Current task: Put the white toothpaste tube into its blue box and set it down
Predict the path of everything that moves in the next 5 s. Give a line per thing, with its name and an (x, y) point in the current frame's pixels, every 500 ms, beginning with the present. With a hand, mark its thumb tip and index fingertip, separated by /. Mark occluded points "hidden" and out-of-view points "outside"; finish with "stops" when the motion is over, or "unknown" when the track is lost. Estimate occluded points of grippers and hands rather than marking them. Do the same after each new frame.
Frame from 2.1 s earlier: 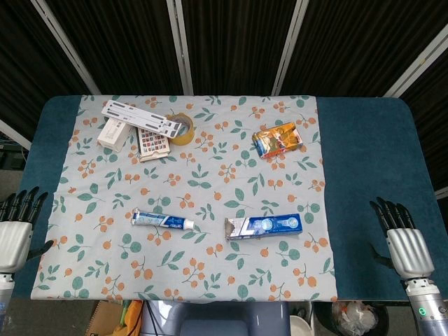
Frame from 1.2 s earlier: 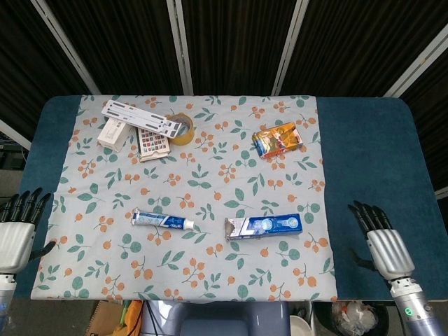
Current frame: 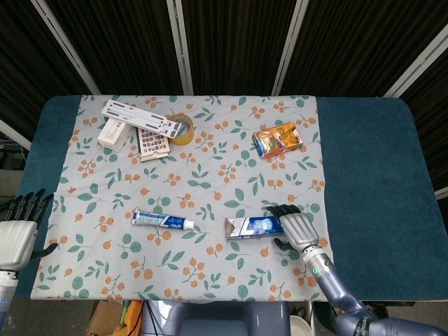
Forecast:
white and blue toothpaste tube: (162, 220) (162, 220) (162, 220) (162, 220) (162, 220) (160, 216) (155, 205) (163, 180) (188, 180) (214, 186) (242, 191)
blue toothpaste box: (263, 226) (261, 229) (280, 227) (294, 225) (299, 222) (300, 220) (301, 219) (289, 222) (282, 222) (282, 221) (284, 217)
left robot hand: (57, 244)/(53, 195) (57, 244)/(53, 195) (60, 242)/(56, 192) (100, 229)/(107, 192) (137, 227)/(150, 198) (147, 221)/(160, 197) (144, 209)/(157, 188) (153, 183)/(168, 163) (178, 182)/(195, 163) (206, 189)/(224, 171) (238, 196)/(255, 176)
right robot hand: (275, 239)/(267, 208) (269, 240)/(267, 218) (289, 240)/(288, 217) (303, 240)/(304, 215) (307, 236)/(309, 213) (308, 234)/(310, 211) (309, 233)/(312, 210) (298, 237)/(299, 213) (290, 237)/(292, 213) (289, 236)/(291, 212) (291, 234)/(294, 208)

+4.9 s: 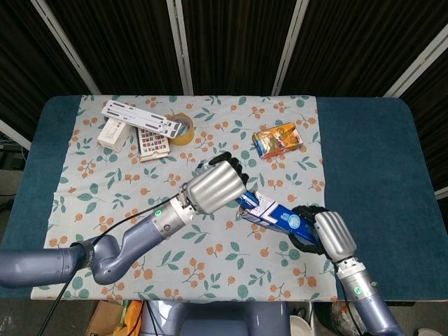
white and blue toothpaste tube: (234, 190) (271, 195) (281, 191) (282, 176) (309, 156) (349, 131) (395, 116) hidden hidden hidden hidden
blue toothpaste box: (283, 219) (291, 210) (305, 196) (311, 190) (331, 175) (363, 155) (412, 139) (445, 126) (428, 133) (342, 174) (296, 211)
left robot hand: (230, 195)/(247, 178) (270, 200)/(286, 164) (270, 192)/(300, 158) (270, 183)/(298, 150) (234, 175)/(258, 139) (105, 189)/(132, 151) (69, 211)/(80, 176) (64, 227)/(76, 191) (64, 226)/(75, 190) (66, 228)/(76, 191) (68, 228)/(79, 192)
right robot hand: (290, 235)/(293, 210) (293, 227)/(300, 201) (309, 213)/(318, 186) (318, 207)/(325, 182) (337, 188)/(344, 170) (367, 171)/(382, 151) (410, 165)/(427, 149) (445, 171)/(447, 150) (439, 160)/(447, 144) (355, 185)/(360, 167) (305, 218)/(307, 202)

